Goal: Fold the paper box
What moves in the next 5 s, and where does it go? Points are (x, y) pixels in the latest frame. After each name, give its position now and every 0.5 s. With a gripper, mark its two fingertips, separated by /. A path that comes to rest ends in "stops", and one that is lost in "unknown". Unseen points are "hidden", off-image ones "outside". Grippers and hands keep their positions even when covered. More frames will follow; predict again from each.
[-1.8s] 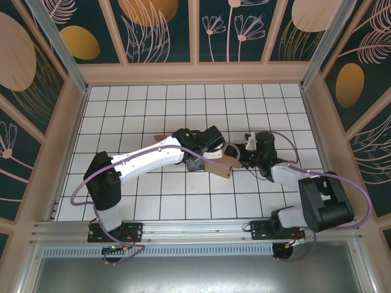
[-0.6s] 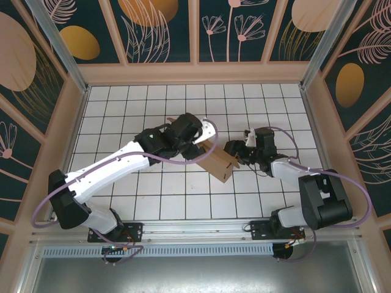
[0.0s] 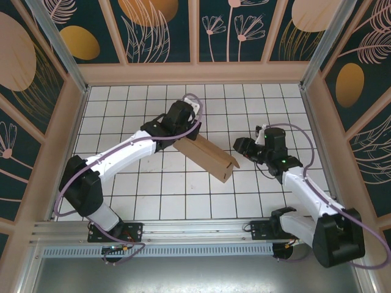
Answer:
brown cardboard box: (203, 152) (203, 152) (203, 151) (203, 150) (201, 146) (198, 140) (197, 138) stops
robot's left gripper: (196, 122)/(196, 123) (192, 128)/(192, 128) (194, 124)/(194, 124) (194, 125)/(194, 125) (191, 124)/(192, 124) (189, 123)/(189, 123) (191, 121)/(191, 121) (191, 121)/(191, 121) (155, 103)/(155, 103) (159, 115)/(159, 115) (158, 125)/(158, 125)
robot's right gripper: (234, 144)/(240, 147) (240, 137)/(247, 143) (229, 152)/(237, 159) (228, 158)/(235, 164) (226, 153)/(231, 157) (227, 136)/(231, 140) (231, 121)/(232, 122) (215, 129)/(216, 129) (215, 127)/(215, 127) stops

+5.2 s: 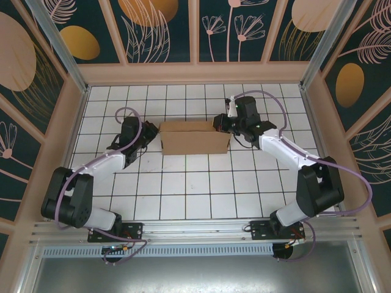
robot's left gripper: (155, 127)/(155, 127) (156, 138)/(156, 138) (160, 135)/(160, 135) (139, 118)/(151, 115) (149, 111)/(162, 120) (156, 123)/(163, 134) (161, 126)/(164, 133) (164, 127)/(164, 128) stops
robot's right gripper: (213, 122)/(214, 122) (212, 123)/(212, 123) (217, 126)/(218, 126) (219, 109)/(229, 107) (228, 119)/(237, 108) (224, 124)/(231, 112) (226, 127)/(232, 118) (237, 118)/(242, 111) (239, 131)/(244, 121) (241, 130)/(244, 123) (240, 128)/(240, 127)

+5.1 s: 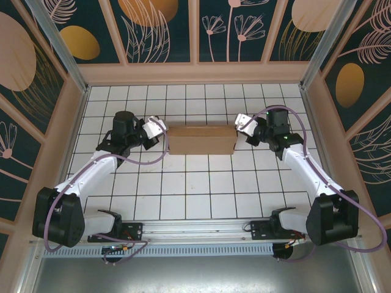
brown cardboard box: (202, 139) (202, 130) (202, 124) (203, 123) (203, 124) (203, 124) (203, 125) (202, 126) (201, 130) (201, 135) (200, 136)
robot's left gripper: (163, 128)/(163, 128) (165, 116)/(165, 116) (166, 114)/(166, 114) (169, 109)/(169, 109) (169, 110)/(169, 110) (168, 110)/(169, 110) (169, 111)/(169, 111) (169, 111)/(169, 111) (167, 118)/(168, 118) (165, 129)/(165, 129) (164, 127)/(164, 127)
robot's right gripper: (240, 127)/(240, 127) (239, 124)/(239, 123) (237, 114)/(237, 114) (237, 110)/(237, 110) (237, 109)/(237, 109) (236, 111)/(237, 111) (237, 112)/(237, 112) (237, 113)/(237, 113) (235, 119)/(235, 119) (237, 127)/(237, 127) (236, 127)/(237, 127)

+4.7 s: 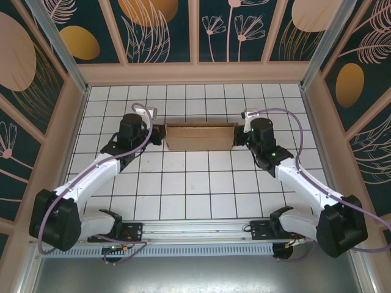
robot's left gripper: (164, 127)/(164, 127) (164, 128)/(164, 128) (164, 130)/(164, 130) (163, 129)/(163, 129) (164, 128)/(164, 128) (159, 131)/(166, 131) (158, 136)/(167, 137) (164, 142)/(172, 144) (167, 144)/(175, 145) (168, 141)/(176, 143) (163, 132)/(170, 131)
robot's right gripper: (237, 126)/(237, 126) (236, 127)/(236, 127) (234, 127)/(235, 127) (229, 124)/(239, 122) (223, 112)/(224, 112) (212, 123)/(212, 123) (212, 122)/(213, 122) (211, 120)/(214, 120) (204, 121)/(212, 120) (206, 125)/(211, 125) (206, 125)/(211, 124)

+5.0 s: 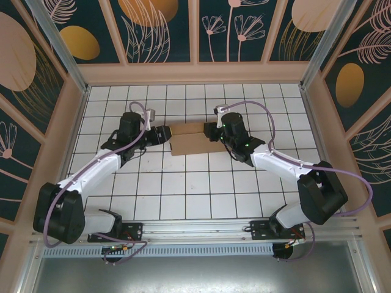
brown cardboard box: (202, 138) (203, 137) (205, 136) (204, 138) (197, 152) (197, 154) (197, 144) (197, 132) stops
robot's left gripper: (163, 133)/(171, 131) (166, 133)/(170, 132) (168, 130)/(172, 129) (168, 132)/(170, 131) (161, 163)/(166, 161) (156, 156)/(164, 153) (163, 141)/(167, 139) (159, 134)/(168, 130) (118, 124)/(139, 118) (106, 145)/(129, 141) (102, 132)/(125, 129)
robot's right gripper: (206, 125)/(211, 124) (211, 126)/(219, 125) (237, 126)/(243, 127) (238, 128)/(240, 129) (230, 154)/(236, 154) (228, 154)/(236, 156) (227, 140)/(231, 141) (225, 132)/(233, 134) (237, 110)/(258, 112) (268, 143)/(291, 147) (266, 127)/(287, 130)

